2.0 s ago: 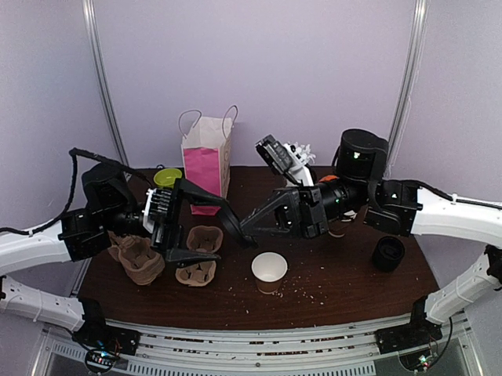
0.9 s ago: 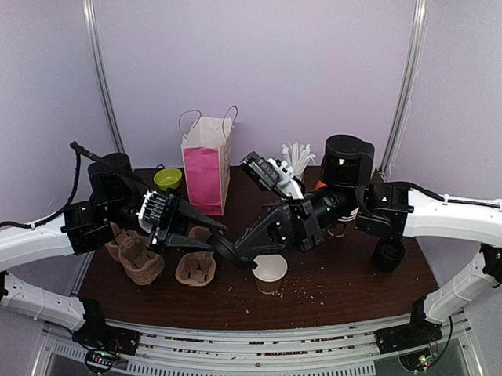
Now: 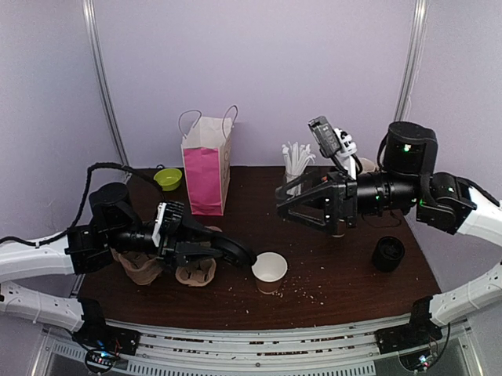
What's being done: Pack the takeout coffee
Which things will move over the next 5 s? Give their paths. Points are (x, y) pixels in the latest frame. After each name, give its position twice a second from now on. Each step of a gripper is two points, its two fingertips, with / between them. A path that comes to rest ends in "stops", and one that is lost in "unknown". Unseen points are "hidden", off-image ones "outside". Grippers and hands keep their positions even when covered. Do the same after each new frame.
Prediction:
black coffee lid: (235, 250) (240, 229) (256, 238) (260, 243) (264, 247) (267, 253) (265, 260) (268, 262) (270, 265) stops
robot's left gripper: (222, 237)/(221, 251) (227, 227)/(230, 231) (243, 236)/(246, 238) (250, 238)/(253, 239) (250, 245)/(254, 245) (243, 246)/(255, 249) (236, 257)/(254, 260) (237, 260)/(255, 263) (240, 261)/(259, 264) (244, 261)/(262, 263) (246, 262)/(264, 265)
robot's right gripper: (277, 209)/(277, 193) (278, 228)/(295, 221) (272, 222)/(279, 224) (264, 237)/(267, 239) (268, 247)/(269, 248) (272, 253)/(273, 254) (269, 259)/(270, 261) (270, 260)/(272, 263) (273, 263)/(274, 266) (275, 264)/(276, 267) (277, 263)/(280, 270)

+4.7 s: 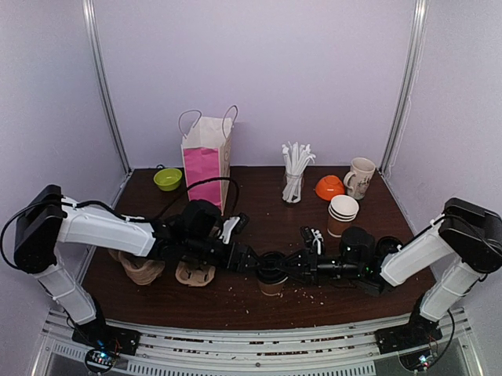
robot's right gripper: (275, 265)/(277, 269) (277, 262)/(282, 270) (279, 262)/(287, 270) (283, 262)/(292, 270) (288, 263)/(300, 270) (283, 263)/(292, 270) (286, 265)/(292, 270) (285, 264)/(291, 268) (284, 262)/(297, 271) (278, 279)/(291, 284) (276, 280)/(287, 285)

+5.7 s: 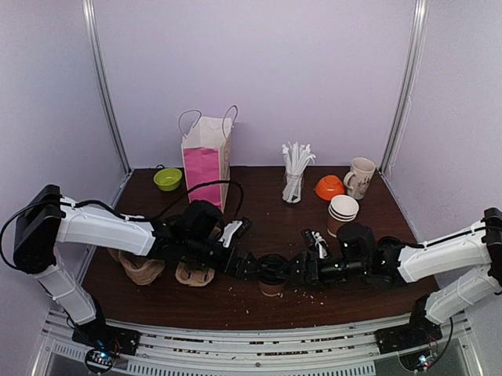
robot's left gripper: (244, 267)/(263, 273) (246, 267)/(263, 272) (248, 268)/(263, 273) (253, 268)/(265, 271) (256, 268)/(266, 271) (251, 268)/(267, 273) (246, 257)/(266, 264) (252, 258)/(268, 261) (255, 258)/(267, 261) (249, 256)/(268, 261) (223, 196)/(247, 211)
robot's right gripper: (276, 274)/(289, 282) (278, 283)/(288, 288) (278, 281)/(288, 287) (279, 280)/(286, 286) (279, 280)/(284, 286) (275, 276)/(289, 286) (285, 258)/(300, 269) (284, 262)/(295, 271) (285, 262)/(294, 271) (286, 254)/(303, 264) (281, 227)/(305, 221)

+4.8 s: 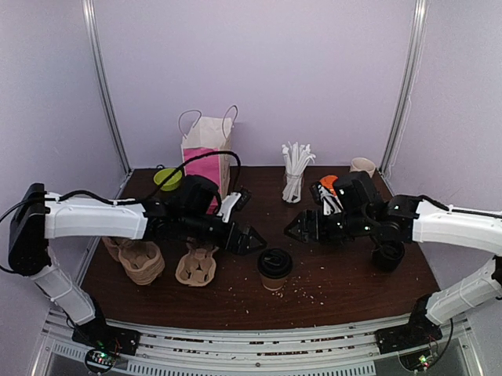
black coffee lid: (275, 262) (275, 262) (275, 262) (275, 262) (275, 263) (275, 263) (276, 263) (293, 255) (341, 234) (374, 228) (376, 222)
brown paper coffee cup: (275, 271) (275, 271) (275, 271) (275, 271) (274, 271) (274, 272) (275, 271) (292, 264) (339, 243) (371, 237) (373, 230)
robot's left gripper: (244, 237)/(265, 245) (190, 168)/(219, 188) (191, 184)/(218, 205) (193, 188)/(220, 209) (194, 189)/(221, 210) (195, 191)/(222, 212) (196, 191)/(222, 212) (197, 193)/(223, 214) stops
robot's right gripper: (285, 231)/(307, 235) (270, 250)/(292, 235) (263, 265)/(285, 245) (257, 260)/(285, 246) (258, 266)/(285, 252) (260, 267)/(288, 252) (263, 269)/(287, 256) (277, 263)/(299, 251) (332, 236)/(355, 231) (369, 224)/(391, 224) (366, 221)/(386, 223)

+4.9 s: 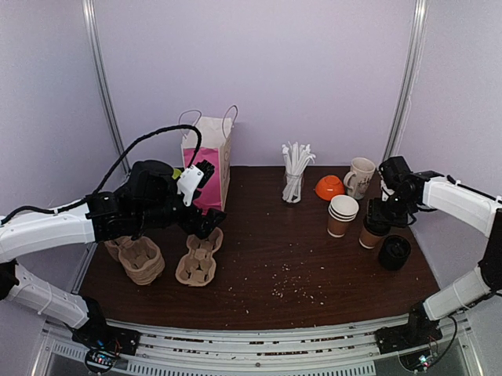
cardboard two-cup carrier: (199, 257) (199, 257) (199, 257) (199, 257) (200, 257) (217, 259) (235, 264) stops
stack of cardboard cup carriers: (133, 254) (133, 254) (133, 254) (133, 254) (133, 254) (133, 254) (133, 254) (126, 253) (112, 252) (107, 251) (107, 251)
robot's left gripper: (199, 194)/(225, 215) (201, 196)/(226, 218) (200, 198)/(227, 218) (171, 233)/(196, 234) (180, 239)/(203, 239) (197, 254)/(212, 254) (222, 258)/(248, 261) (185, 250)/(212, 251) (144, 252)/(169, 246) (138, 232)/(165, 224) (152, 148)/(181, 142)
robot's right gripper: (368, 220)/(389, 222) (361, 219)/(387, 222) (349, 195)/(378, 199) (274, 241)/(303, 236) (258, 248)/(284, 245) (263, 242)/(289, 240) (277, 241)/(304, 239) stops

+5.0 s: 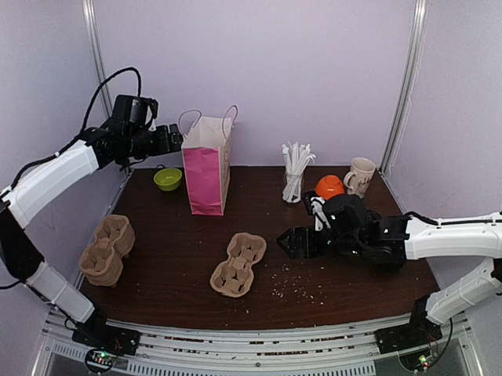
cardboard two-cup carrier: (238, 265) (238, 265) (238, 265) (238, 265) (238, 265) (238, 265) (239, 266) (238, 269) (260, 271) (282, 277) (283, 282)
pink and white paper bag: (207, 165) (207, 165) (209, 165) (199, 165) (191, 180) (182, 192) (181, 196) (180, 198) (182, 201) (192, 204) (195, 206)
robot's left gripper: (155, 146)/(182, 140) (175, 137)/(195, 134) (190, 144)/(194, 144) (178, 139)/(178, 139) (161, 163)/(161, 163) (153, 170)/(154, 170) (153, 174)/(153, 174) (153, 176)/(153, 176) (156, 179)/(156, 179) (166, 184)/(166, 184) (168, 184)/(168, 184)
robot's right gripper: (277, 242)/(306, 238) (275, 224)/(305, 220) (279, 214)/(309, 211) (260, 219)/(289, 211) (233, 269)/(257, 250) (227, 275)/(245, 252) (235, 278)/(250, 258) (236, 276)/(246, 263) (258, 275)/(271, 265) (276, 289)/(297, 279) (278, 288)/(298, 277)

